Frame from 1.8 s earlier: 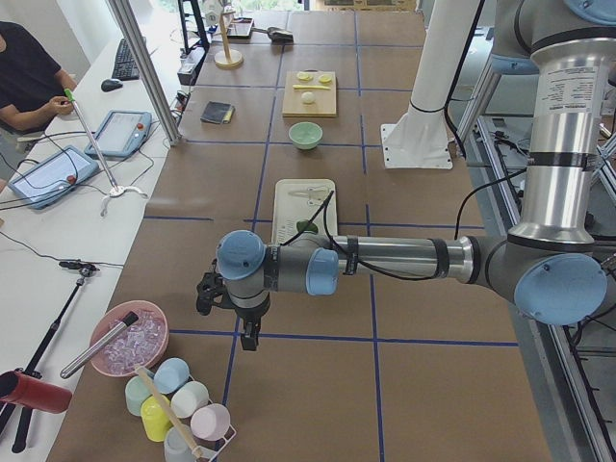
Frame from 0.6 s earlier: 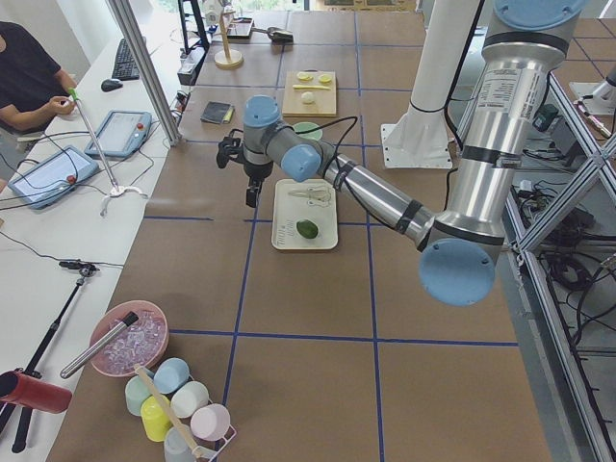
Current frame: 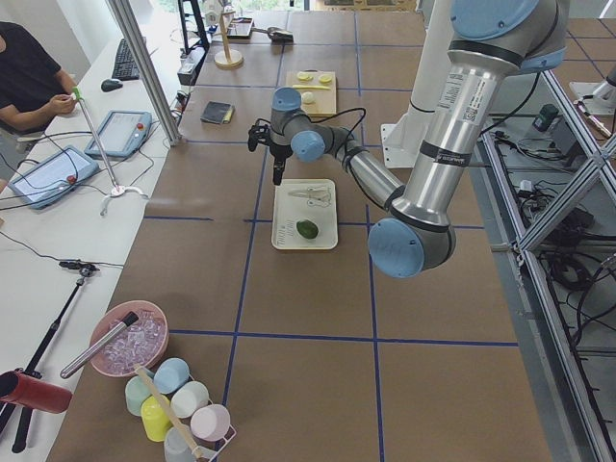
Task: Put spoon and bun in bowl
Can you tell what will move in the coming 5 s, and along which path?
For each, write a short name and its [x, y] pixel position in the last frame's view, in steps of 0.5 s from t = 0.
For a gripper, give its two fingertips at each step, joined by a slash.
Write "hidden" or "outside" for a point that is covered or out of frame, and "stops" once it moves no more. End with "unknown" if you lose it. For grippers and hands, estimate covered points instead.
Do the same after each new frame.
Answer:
white spoon: [309, 193] [309, 193] [309, 193] [309, 193] [309, 193] [309, 193] [310, 187] [311, 179] [298, 154] [293, 143] [287, 132]
robot's left gripper: [277, 185]/[281, 165] [288, 193]/[290, 175] [292, 197]/[294, 181] [295, 199]/[296, 184] [298, 199]/[299, 186] [299, 199]/[300, 192] [301, 196]/[302, 195] [303, 183]/[303, 182] [288, 159]/[288, 158] [281, 142]/[281, 141] [277, 132]/[277, 130]
robot's right gripper: [292, 6]/outside [288, 8]/[289, 1] [284, 14]/[286, 8] [281, 20]/[284, 14] [279, 22]/[281, 16] [278, 22]/[281, 17] [277, 25]/[280, 20] [279, 39]/[282, 33] [289, 67]/[292, 59] [299, 91]/[301, 80] [303, 99]/[305, 88]

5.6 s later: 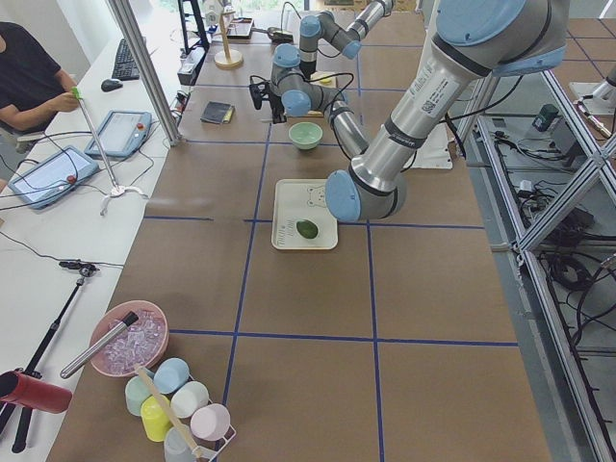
white spoon: [281, 120] [283, 123] [287, 126] [291, 130] [295, 133] [295, 134] [295, 134] [295, 134] hidden [295, 134] [295, 134]
robot's left gripper: [275, 123]/[275, 122] [276, 125]/[276, 123] [287, 127]/[286, 125] [291, 130]/[289, 125] [289, 135]/[283, 117] [280, 143]/[278, 125] [255, 155]/[258, 137] [231, 173]/[238, 157] [215, 189]/[226, 173] [200, 211]/[216, 195] [196, 248]/[215, 227]
robot's right gripper: [305, 98]/[305, 95] [304, 95]/[305, 94] [298, 86]/[298, 85] [295, 83]/[295, 83] [292, 83]/[293, 83] [294, 90]/[294, 89] [306, 108]/[306, 107] [307, 121]/[307, 120] [303, 122]/[303, 120] [300, 120]/[302, 112] [300, 96]/[301, 85]

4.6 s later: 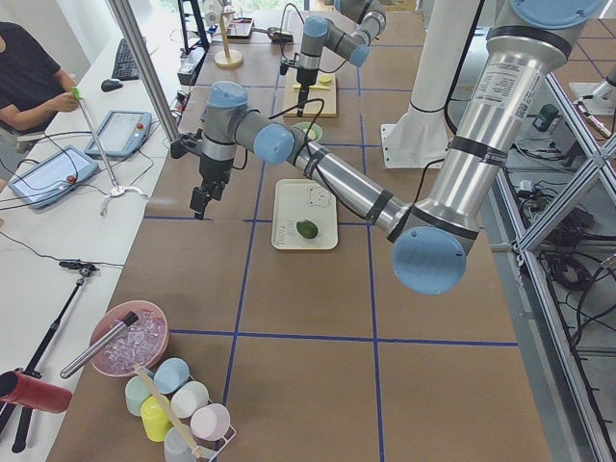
robot's left gripper: [199, 217]/[216, 200] [194, 259]/[214, 236] [198, 296]/[218, 269] [209, 310]/[228, 281] [229, 330]/[245, 298] [251, 351]/[264, 316] [263, 351]/[273, 315] [251, 339]/[262, 304] stops
robot's right gripper: [299, 117]/[302, 108] [299, 89]/[300, 77] [294, 52]/[293, 41] [297, 17]/[293, 8] [304, 4]/outside [305, 6]/outside stops

